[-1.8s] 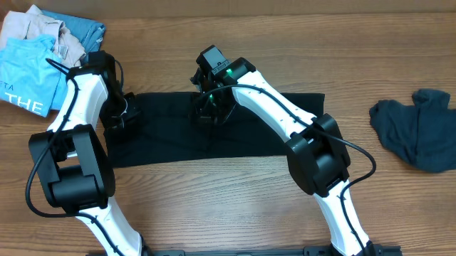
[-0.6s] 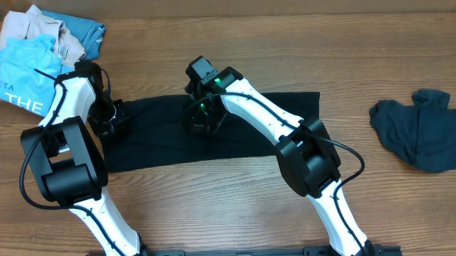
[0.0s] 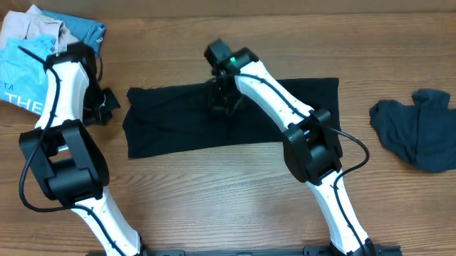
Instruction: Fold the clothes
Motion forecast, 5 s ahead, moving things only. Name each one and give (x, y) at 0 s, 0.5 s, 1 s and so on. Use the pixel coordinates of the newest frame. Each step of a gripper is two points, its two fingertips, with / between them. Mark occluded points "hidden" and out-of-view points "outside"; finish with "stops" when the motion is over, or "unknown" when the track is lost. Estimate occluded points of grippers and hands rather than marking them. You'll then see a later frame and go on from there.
black garment: (231, 115) (231, 114) (231, 114) (225, 114) (215, 114) (215, 114) (212, 115) (220, 114) (228, 113) (217, 113) (215, 113)
robot's left gripper: (107, 125)/(107, 125) (210, 90)/(214, 89) (211, 106)/(214, 105) (176, 105)/(179, 104) (139, 84)/(160, 80) (145, 83)/(174, 73) (148, 83)/(177, 72) (152, 85)/(179, 74) stops
robot's right gripper: (216, 112)/(218, 112) (304, 65)/(310, 68) (313, 95)/(319, 98) (320, 98)/(326, 101) (336, 80)/(360, 90) (309, 103)/(334, 112) (294, 110)/(301, 113) (344, 108)/(345, 108) (302, 111)/(302, 111) (284, 104)/(286, 104) (261, 94)/(286, 95)

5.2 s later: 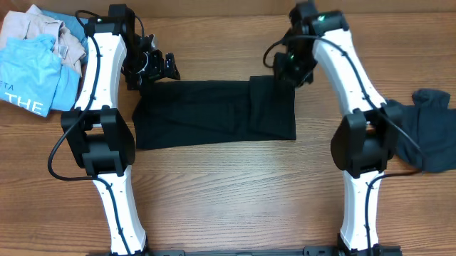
black garment: (216, 112) (217, 113) (218, 113) (214, 113) (219, 112) (227, 111) stops
robot's right gripper: (274, 86)/(282, 87) (262, 129)/(262, 129) (304, 93)/(331, 104) (276, 110)/(293, 120) (308, 113)/(309, 113) (285, 107)/(285, 107) (296, 105)/(297, 105) (229, 113)/(255, 111) (261, 90)/(268, 91) (257, 90)/(260, 90) (244, 117)/(261, 112)

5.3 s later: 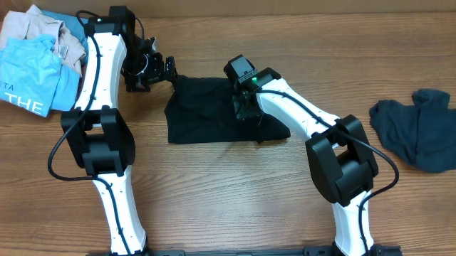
black garment: (227, 110) (225, 110) (224, 108) (221, 106) (221, 106) (222, 106) (215, 106) (179, 109) (207, 107) (209, 102) (208, 102)
robot's left gripper: (151, 90)/(179, 81) (151, 90)/(179, 81) (151, 90)/(179, 82) (151, 91)/(179, 82) (154, 99)/(181, 90) (170, 118)/(190, 102) (196, 109)/(201, 105) (125, 101)/(125, 101) (194, 83)/(206, 83) (178, 64)/(208, 61) (124, 73)/(155, 57)
robot's right gripper: (244, 113)/(260, 110) (251, 110)/(251, 110) (235, 95)/(242, 95) (260, 108)/(269, 110) (277, 79)/(309, 87) (283, 78)/(316, 86) (281, 78)/(313, 86) (271, 74)/(303, 81) (261, 81)/(291, 88) (268, 72)/(295, 84) (209, 109)/(237, 108)

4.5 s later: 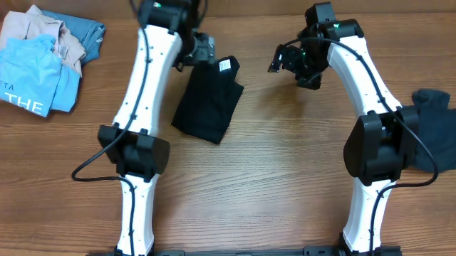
black garment: (209, 102) (208, 102) (209, 102) (216, 107) (222, 112) (222, 112) (222, 112) (228, 109) (235, 106) (234, 112) (232, 118)
robot's left gripper: (178, 64)/(208, 61) (124, 73)/(155, 57) (123, 72)/(155, 56) (123, 71)/(155, 55) stops
robot's right gripper: (268, 72)/(295, 84) (209, 109)/(237, 108) (227, 121)/(227, 121) (226, 129)/(226, 129) (247, 118)/(273, 125) (215, 83)/(227, 83) (230, 89)/(245, 86) (244, 88)/(244, 88) (273, 91)/(284, 92) (242, 109)/(246, 110) (225, 127)/(228, 128)

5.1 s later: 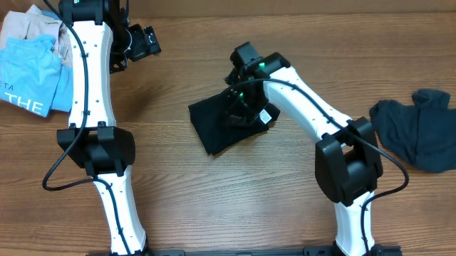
black garment: (232, 119) (219, 134) (219, 133) (219, 133) (222, 135) (229, 139) (232, 141) (232, 141) (232, 141) (228, 130) (224, 122)
robot's left gripper: (126, 69)/(158, 53) (126, 70)/(158, 54) (128, 69)/(160, 55) (130, 69)/(162, 56) (168, 111)/(195, 100) (207, 120)/(232, 121) (168, 105)/(193, 93) (162, 104)/(187, 91) (162, 104)/(187, 91) (169, 102)/(193, 90) (196, 106)/(220, 102)
robot's right gripper: (220, 125)/(224, 126) (204, 143)/(222, 142) (223, 122)/(223, 122) (227, 107)/(245, 107) (290, 54)/(322, 67) (288, 58)/(320, 71) (264, 110)/(267, 110) (245, 170)/(245, 170) (244, 170)/(248, 170) (253, 127)/(258, 129) (279, 89)/(295, 101)

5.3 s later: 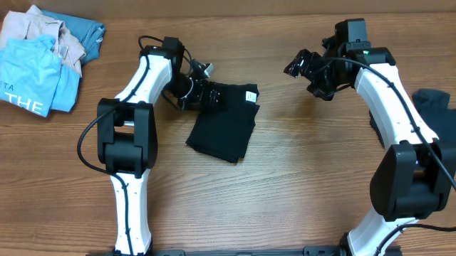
black garment: (224, 122) (238, 130) (238, 131) (251, 139) (227, 87) (145, 25) (46, 33) (21, 38) (30, 35) (37, 40) (33, 47)
robot's left gripper: (206, 109)/(228, 105) (223, 117)/(242, 114) (224, 118)/(243, 114) (245, 130)/(254, 130) (225, 81)/(226, 81) (124, 5)/(126, 3) (19, 25)/(19, 23) outside (12, 40)/(11, 38) (18, 51)/(17, 38) (27, 80)/(26, 47)
robot's right gripper: (285, 72)/(307, 88) (279, 111)/(297, 124) (255, 146)/(263, 151) (253, 141)/(262, 146) (289, 137)/(297, 142) (289, 133)/(297, 138) (289, 135)/(297, 141) (291, 142)/(299, 147) (288, 145)/(295, 149) stops

